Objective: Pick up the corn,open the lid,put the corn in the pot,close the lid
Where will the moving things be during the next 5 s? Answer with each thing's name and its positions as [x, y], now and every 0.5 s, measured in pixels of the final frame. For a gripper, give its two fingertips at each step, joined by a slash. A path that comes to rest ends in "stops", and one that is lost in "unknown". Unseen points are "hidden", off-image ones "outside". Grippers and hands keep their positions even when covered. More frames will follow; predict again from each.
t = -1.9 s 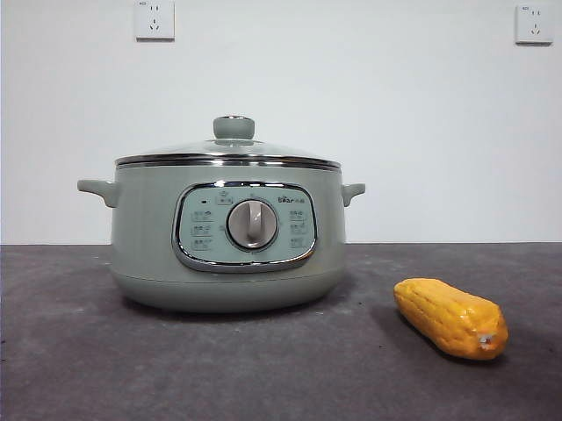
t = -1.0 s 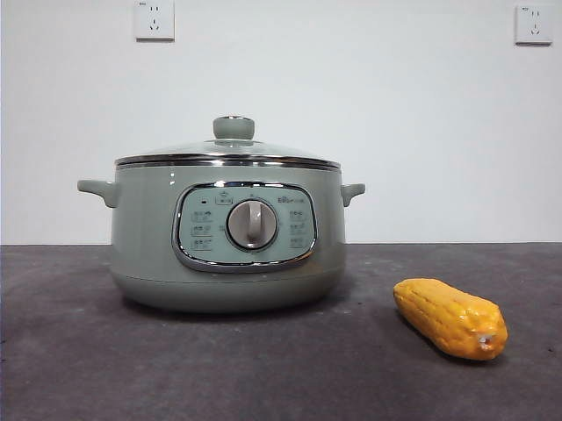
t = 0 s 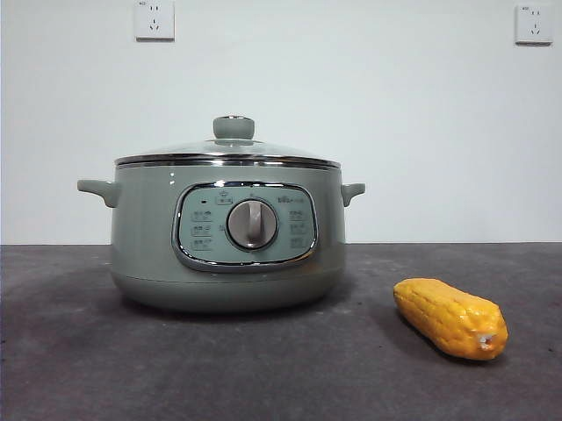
yellow corn cob: [450, 318] [450, 318] [456, 319] [465, 275] [496, 108] [539, 8] [557, 0] [557, 0] [557, 0] [503, 0] [367, 23]
glass pot lid with knob: [228, 149] [228, 149] [228, 149] [228, 149] [228, 149] [228, 149] [228, 149] [228, 149] [229, 146] [191, 57] hidden
left gripper: outside outside outside [14, 10]/[70, 0] [94, 39]/[152, 11] [177, 105]/[236, 83] [204, 137]/[257, 129] [212, 136]/[253, 130] [217, 131]/[252, 126] outside outside
right gripper: outside [400, 233]/[489, 259] [410, 274]/[472, 282] [422, 254]/[462, 250] outside outside outside outside outside outside [294, 11]/[324, 25]

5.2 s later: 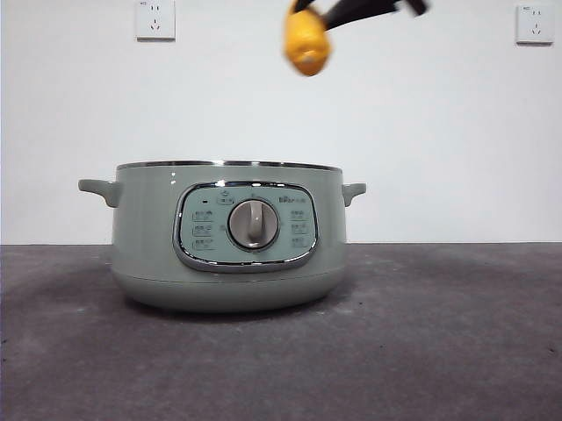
yellow corn cob: [306, 37] [234, 120] hidden hidden hidden hidden hidden hidden hidden hidden hidden
glass pot lid with knob: hidden hidden hidden hidden hidden [99, 17] [177, 74] [219, 124] [228, 141] [230, 145] [231, 150]
left gripper: outside outside outside outside outside outside [162, 40]/[202, 41] [206, 100]/[243, 100] [216, 121]/[252, 119] [218, 128]/[254, 124] [220, 135]/[254, 130]
right gripper: [294, 11]/[324, 25] [222, 108]/[251, 118] [225, 197]/[256, 204] [229, 201]/[267, 209] [226, 135]/[292, 151] [255, 12]/[314, 26] outside outside outside outside outside

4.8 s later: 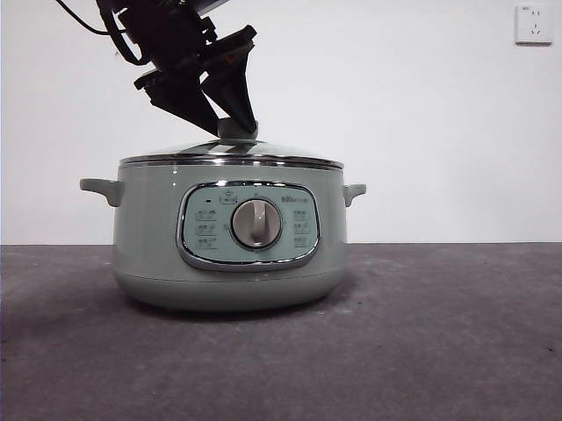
left gripper: [220, 135]/[255, 131] [219, 135]/[254, 130] [213, 132]/[252, 122] [205, 112]/[248, 98] outside outside outside outside outside outside outside

